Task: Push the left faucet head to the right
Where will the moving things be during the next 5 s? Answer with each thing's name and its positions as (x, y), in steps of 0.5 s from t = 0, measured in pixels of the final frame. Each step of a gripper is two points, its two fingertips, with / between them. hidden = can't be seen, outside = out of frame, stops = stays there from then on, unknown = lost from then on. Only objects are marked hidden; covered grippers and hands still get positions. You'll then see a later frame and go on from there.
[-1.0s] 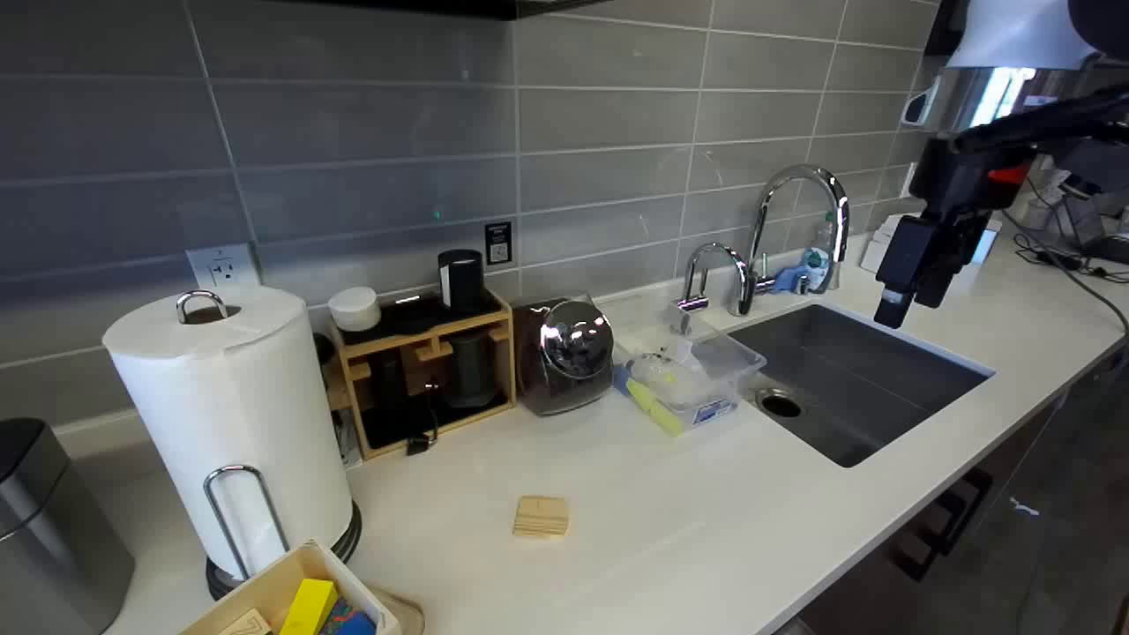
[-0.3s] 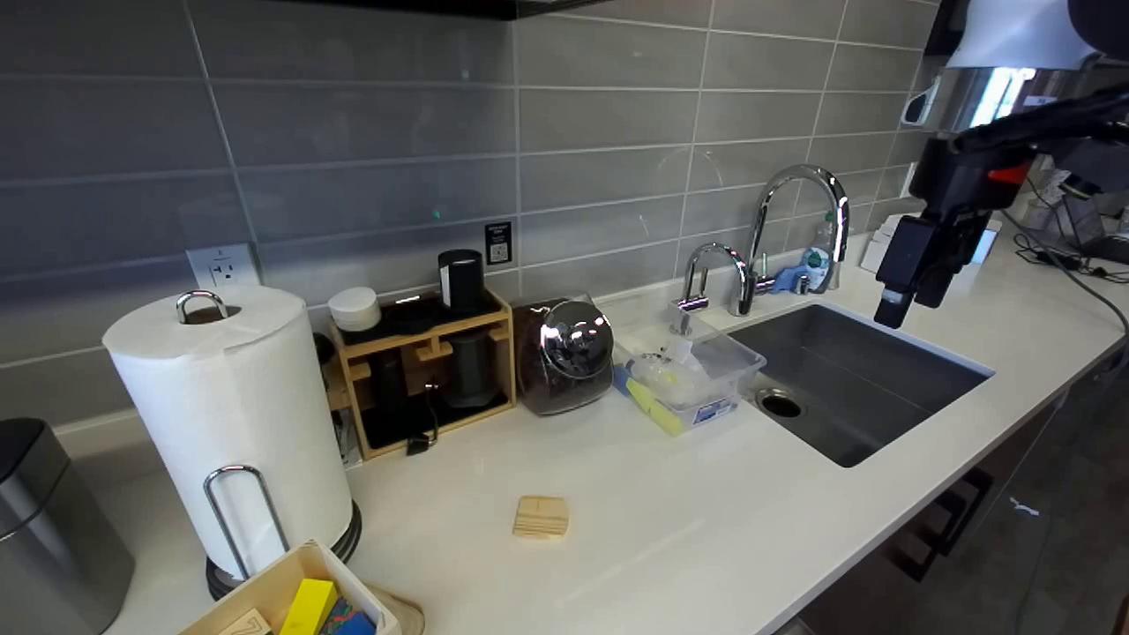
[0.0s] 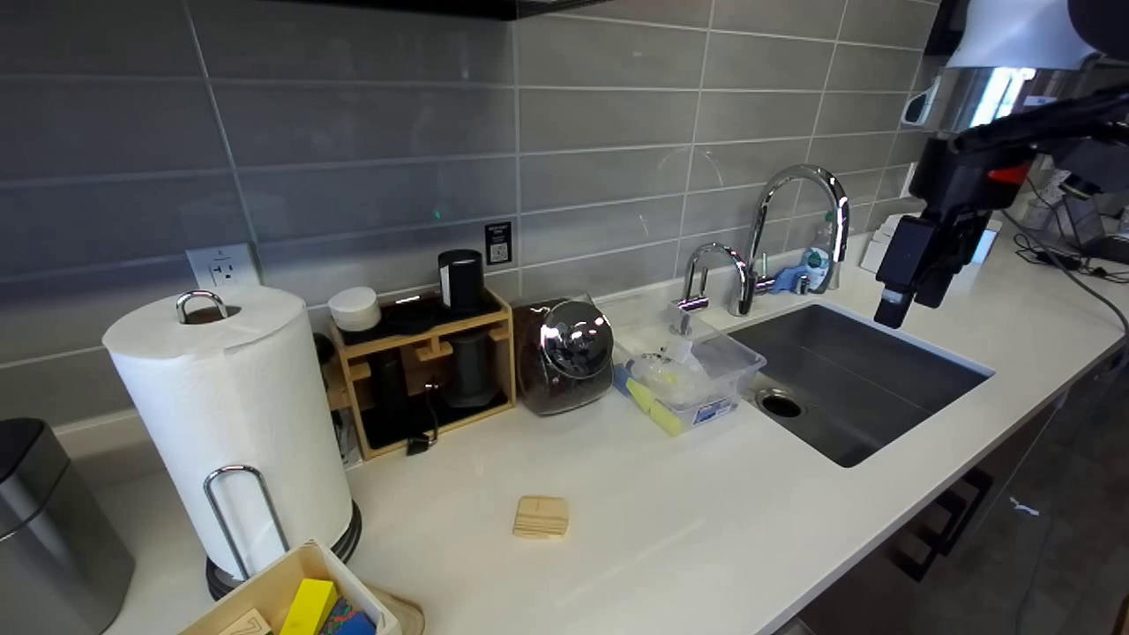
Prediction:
gripper: (924, 305)/(889, 325) (870, 300)/(832, 314) (801, 272)/(756, 277) (798, 266)/(750, 265) (775, 261)/(734, 260) (726, 268)/(712, 267) (727, 263)/(726, 263) stops

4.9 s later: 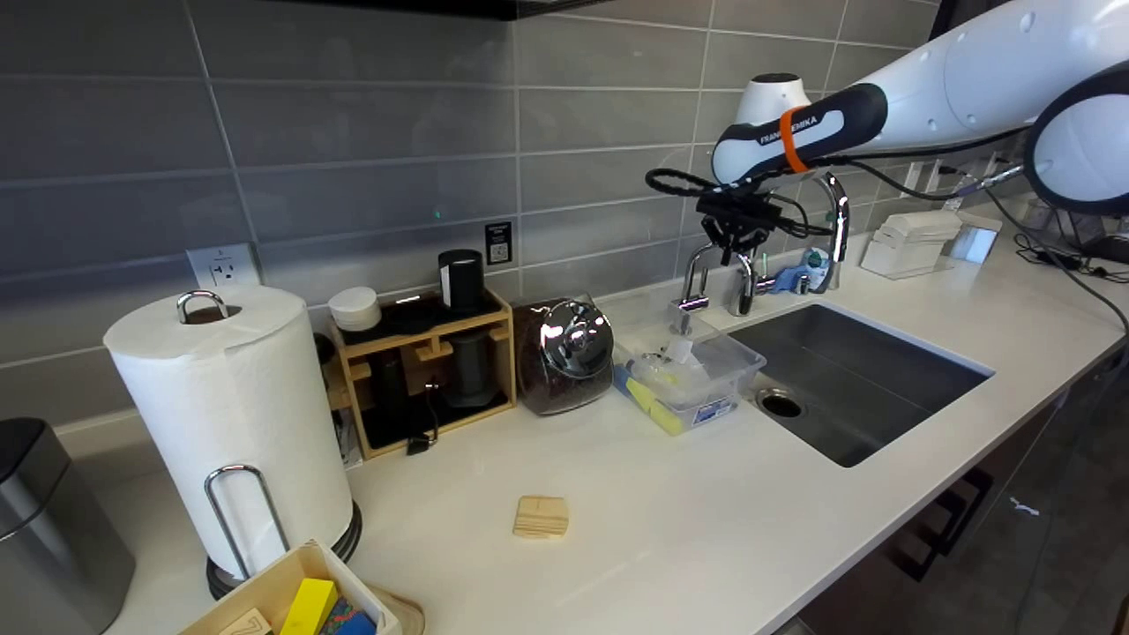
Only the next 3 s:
gripper: (728, 264)/(727, 263) (728, 261)/(727, 261) (723, 262)/(723, 262) (759, 256)/(759, 256) (786, 250)/(778, 251) (802, 224)/(770, 227) (833, 206)/(805, 206)

